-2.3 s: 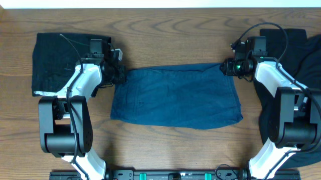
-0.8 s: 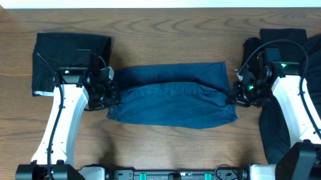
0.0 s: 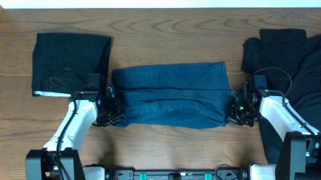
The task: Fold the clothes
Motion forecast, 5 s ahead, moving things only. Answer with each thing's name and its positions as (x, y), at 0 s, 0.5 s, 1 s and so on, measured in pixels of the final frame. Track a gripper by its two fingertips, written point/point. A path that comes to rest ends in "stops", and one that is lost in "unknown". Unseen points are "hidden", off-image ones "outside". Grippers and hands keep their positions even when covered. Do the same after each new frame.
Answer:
blue shorts: (172, 95) (172, 94) (175, 72) (173, 61) (173, 61) (171, 71) (170, 84) (169, 87) stops
robot's left gripper: (124, 113)/(124, 112) (126, 114)/(126, 114) (132, 91)/(133, 91) (127, 77)/(128, 76) (126, 79)/(126, 79) (117, 105)/(118, 104) (109, 116)/(113, 115) (107, 114)/(120, 108) (115, 109)/(121, 106) (116, 114)/(123, 111) (116, 116)/(123, 114)
robot's right gripper: (226, 120)/(226, 120) (229, 114)/(229, 114) (225, 86)/(225, 86) (225, 76)/(225, 76) (227, 76)/(227, 76) (233, 105)/(233, 105) (232, 124)/(234, 125) (226, 105)/(244, 111) (220, 110)/(226, 112) (218, 126)/(224, 128) (216, 128)/(224, 130)

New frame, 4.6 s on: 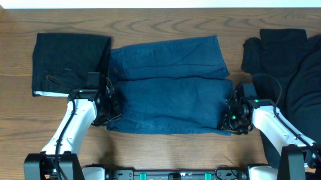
blue shorts: (169, 87) (169, 88) (169, 89) (168, 91) (168, 94) stops
robot's left gripper: (116, 114)/(123, 112) (116, 117)/(123, 115) (112, 120)/(127, 113) (118, 127)/(119, 126) (110, 136)/(125, 130) (110, 105)/(121, 100) (122, 92)/(124, 91) (122, 106)/(123, 105) (118, 111)/(118, 111) (112, 99)/(121, 97) (115, 96)/(125, 93)
robot's right gripper: (218, 129)/(224, 130) (216, 128)/(224, 131) (215, 120)/(226, 123) (215, 121)/(226, 124) (216, 113)/(226, 116) (217, 89)/(222, 90) (216, 86)/(217, 86) (217, 90)/(219, 91) (226, 88)/(236, 91) (217, 80)/(228, 83) (213, 82)/(225, 83)

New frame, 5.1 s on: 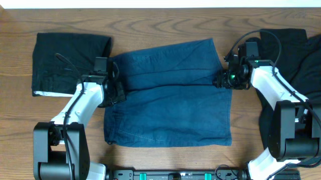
blue shorts: (168, 96) (168, 96) (168, 96) (163, 103) (161, 105) (161, 105) (161, 105) (169, 99) (173, 96) stops
robot's left gripper: (114, 95)/(125, 92) (113, 96)/(124, 93) (123, 100)/(124, 100) (111, 111)/(112, 110) (109, 116)/(115, 113) (119, 97)/(125, 95) (122, 99)/(124, 98) (125, 89)/(127, 88) (139, 89)/(142, 89) (120, 93)/(123, 92) (115, 107)/(118, 107)
robot's right gripper: (213, 83)/(225, 84) (213, 86)/(225, 87) (214, 86)/(225, 87) (214, 86)/(225, 87) (212, 89)/(223, 90) (215, 92)/(215, 92) (211, 100)/(211, 100) (218, 99)/(219, 99) (231, 80)/(233, 80) (229, 79)/(229, 79) (225, 81)/(225, 81)

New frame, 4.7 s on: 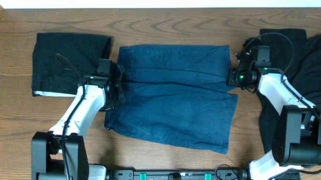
blue shorts: (174, 96) (174, 96) (174, 96) (174, 96) (176, 94) (178, 91) stops
robot's left gripper: (117, 99)/(120, 98) (116, 111)/(118, 110) (116, 112)/(118, 112) (116, 113)/(118, 113) (118, 113)/(120, 112) (122, 114)/(124, 114) (115, 109)/(123, 107) (117, 109)/(126, 106) stops
robot's right gripper: (228, 78)/(228, 78) (224, 78)/(224, 78) (225, 79)/(225, 79) (224, 100)/(224, 100) (228, 91)/(228, 91) (232, 84)/(232, 84) (235, 97)/(241, 99) (233, 128)/(240, 132) (230, 131)/(236, 136) (233, 134)/(238, 139) (236, 133)/(241, 138)

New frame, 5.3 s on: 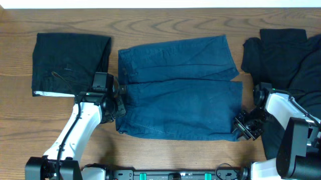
blue shorts: (179, 91) (179, 91) (179, 91) (179, 91) (179, 91) (179, 91) (177, 84) (176, 75) (179, 71) stops
robot's left gripper: (117, 109)/(126, 106) (117, 109)/(126, 106) (126, 122)/(135, 118) (122, 127)/(131, 122) (123, 131)/(131, 126) (127, 131)/(127, 130) (125, 125)/(126, 125) (122, 94)/(123, 94) (122, 73)/(123, 73) (122, 62)/(122, 61) (123, 57)/(124, 57)
robot's right gripper: (233, 133)/(238, 138) (235, 137)/(235, 137) (235, 138)/(235, 138) (235, 138)/(235, 138) (235, 138)/(235, 138) (237, 137)/(237, 137) (244, 114)/(244, 114) (247, 83)/(247, 83) (244, 65)/(244, 65) (234, 49)/(234, 49) (224, 42)/(224, 42)

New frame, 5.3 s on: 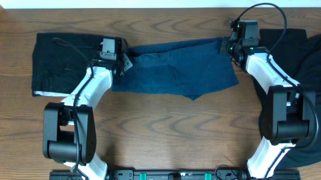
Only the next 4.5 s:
blue shorts: (177, 69) (177, 69) (177, 69) (177, 68) (177, 70) (178, 74) (179, 80) (179, 86) stops
robot's left gripper: (124, 59)/(125, 58) (123, 57)/(124, 56) (118, 50)/(128, 44) (122, 46)/(124, 45) (134, 68)/(134, 68) (132, 85)/(133, 85) (135, 98)/(136, 98) (136, 75)/(137, 74) (141, 68)/(141, 68) (136, 69)/(137, 69)
robot's right gripper: (222, 43)/(224, 43) (220, 38)/(223, 38) (218, 30)/(228, 31) (223, 40)/(223, 40) (218, 64)/(218, 64) (221, 81)/(221, 81) (228, 91)/(228, 91) (221, 73)/(221, 73) (206, 59)/(206, 59) (210, 60)/(210, 60)

